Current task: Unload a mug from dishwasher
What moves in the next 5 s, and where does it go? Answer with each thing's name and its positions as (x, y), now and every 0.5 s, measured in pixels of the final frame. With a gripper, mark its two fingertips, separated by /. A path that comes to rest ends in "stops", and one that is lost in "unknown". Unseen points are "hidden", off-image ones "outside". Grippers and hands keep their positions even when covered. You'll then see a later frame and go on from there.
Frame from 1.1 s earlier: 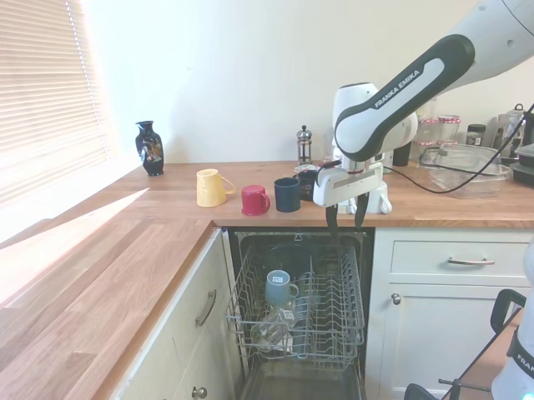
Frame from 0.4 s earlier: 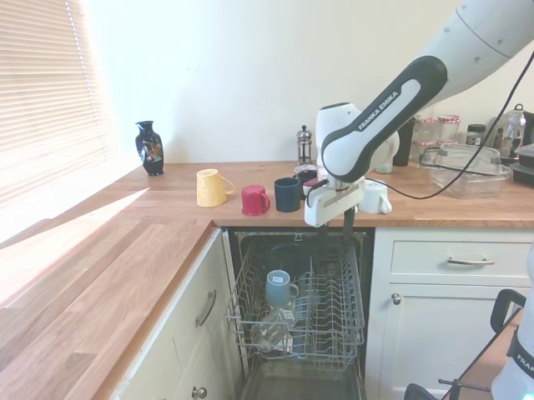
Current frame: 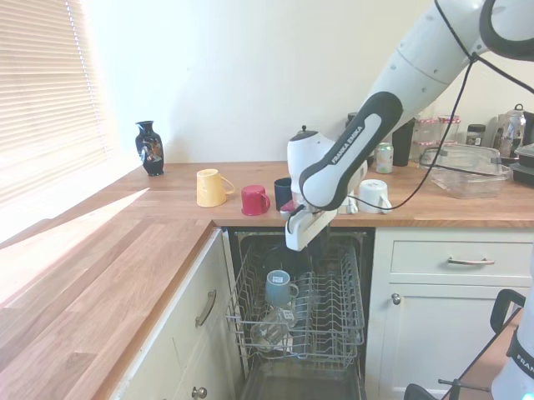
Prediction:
gripper: (324, 255)/(309, 271) (316, 270)/(305, 288) (309, 278)/(301, 296) (294, 281)/(286, 299) (291, 286)/(283, 304) (290, 290)/(282, 309) (295, 293)/(286, 311) (294, 293)/(285, 311) (290, 295)/(284, 305) (287, 299)/(286, 302) (287, 299)/(287, 300)

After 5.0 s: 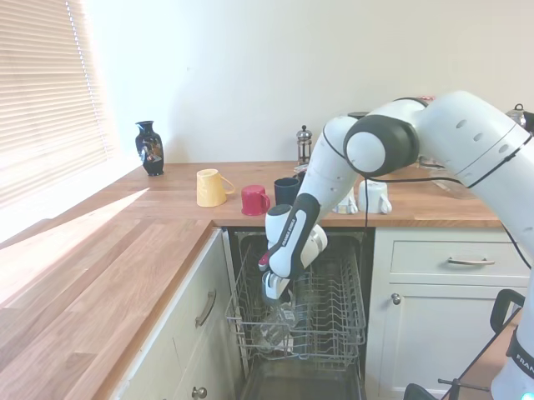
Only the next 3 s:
light blue mug: (276, 288) (277, 275) (278, 262) (278, 232) (293, 207) (308, 199) (319, 198)
gripper: (287, 299)/(287, 300) (291, 298)/(291, 299) (294, 276)/(294, 278) (293, 240)/(292, 241) (306, 215)/(305, 216) (328, 212)/(327, 213) (335, 213)/(334, 213)

